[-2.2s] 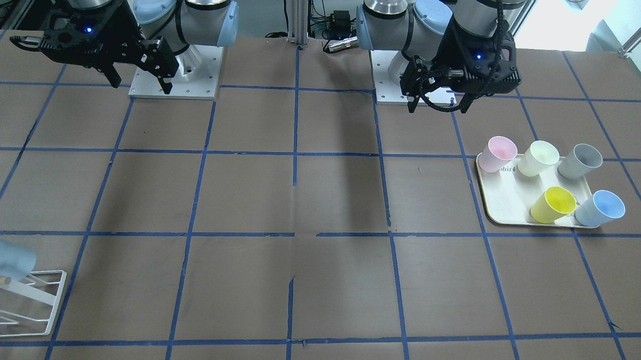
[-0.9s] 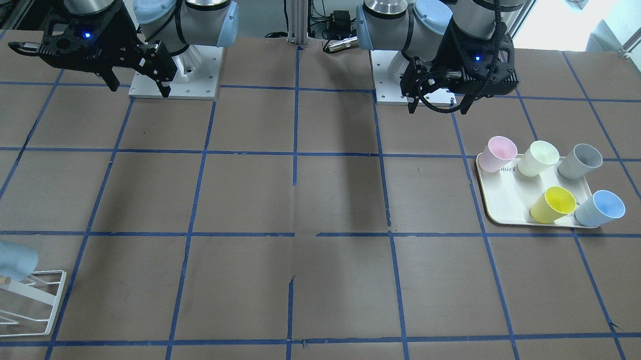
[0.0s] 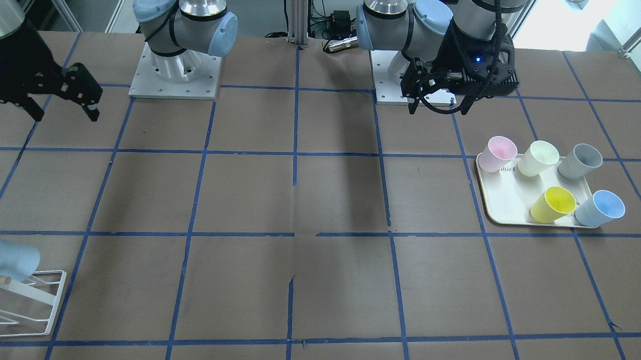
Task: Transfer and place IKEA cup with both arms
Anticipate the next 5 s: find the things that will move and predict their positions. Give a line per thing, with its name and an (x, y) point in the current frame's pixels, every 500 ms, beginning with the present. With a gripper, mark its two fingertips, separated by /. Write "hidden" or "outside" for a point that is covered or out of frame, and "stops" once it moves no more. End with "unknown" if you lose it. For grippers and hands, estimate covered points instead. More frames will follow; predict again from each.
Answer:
light blue cup: (15, 260) (15, 260) (15, 260) (15, 260) (15, 260) (15, 260) (15, 260) (14, 260) (13, 261) (6, 250) (22, 231)
robot's right gripper: (96, 113)/(44, 113) (45, 148)/outside (16, 183)/outside (12, 215)/outside (12, 233)/outside (14, 241)/outside (17, 249)/outside (16, 251)/outside (10, 252)/outside (0, 247)/outside outside

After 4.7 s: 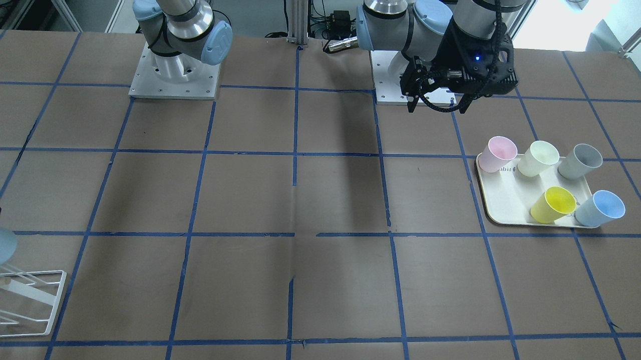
light blue cup: (2, 244) (41, 218) (80, 192) (157, 162) (250, 131) (309, 110) (314, 107) (319, 103) (329, 101) (334, 99) (334, 102)
robot's left gripper: (458, 111)/(412, 110) (456, 112)/(411, 110) (446, 102)/(402, 96) (426, 105)/(393, 90) (412, 108)/(399, 85) (390, 117)/(392, 93) (360, 117)/(365, 91) (351, 122)/(356, 98) (343, 123)/(349, 99) (336, 124)/(340, 102) (335, 120)/(337, 103)
robot's right gripper: outside outside (53, 177)/(11, 185) (183, 161)/(147, 166) (274, 125)/(246, 137) (306, 96)/(292, 111) (306, 99)/(303, 112) (308, 101)/(306, 113) (316, 99)/(312, 111) (323, 98)/(319, 109) (323, 102)/(320, 112)

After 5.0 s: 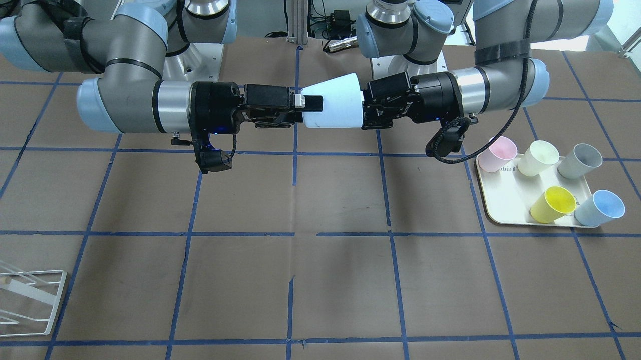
light blue cup: (335, 102) (334, 102) (333, 101) (334, 99) (368, 112) (409, 130) (458, 159) (487, 179) (500, 191) (511, 201) (510, 201)
robot's left gripper: (335, 120)/(337, 103) (334, 116)/(335, 107) (335, 111)/(335, 110) (337, 110)/(337, 109) (358, 113)/(358, 112) (417, 135)/(416, 135) (469, 160)/(468, 159) (508, 185)/(506, 185) (526, 203)/(525, 203) stops
robot's right gripper: (323, 102)/(320, 112) (322, 103)/(319, 113) (322, 104)/(318, 113) (309, 108)/(308, 117) (240, 142)/(249, 144) (209, 156)/(199, 149) (167, 134)/(143, 120) (154, 111)/(116, 98) (171, 107)/(127, 99) stops

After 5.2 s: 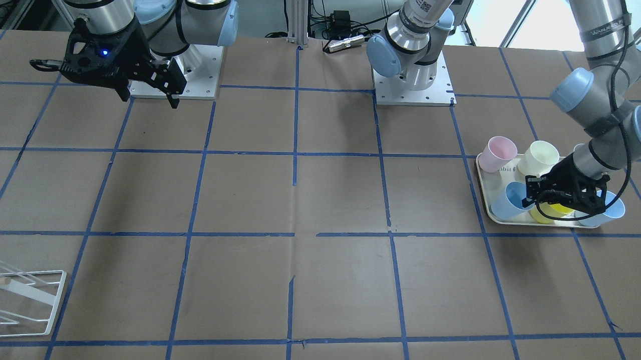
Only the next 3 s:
robot's left gripper: (523, 205)/(522, 205) (521, 205)/(520, 205) (525, 206)/(515, 203) (538, 198)/(512, 190) (547, 193)/(512, 184) (497, 175)/(452, 172) (449, 128)/(400, 126)

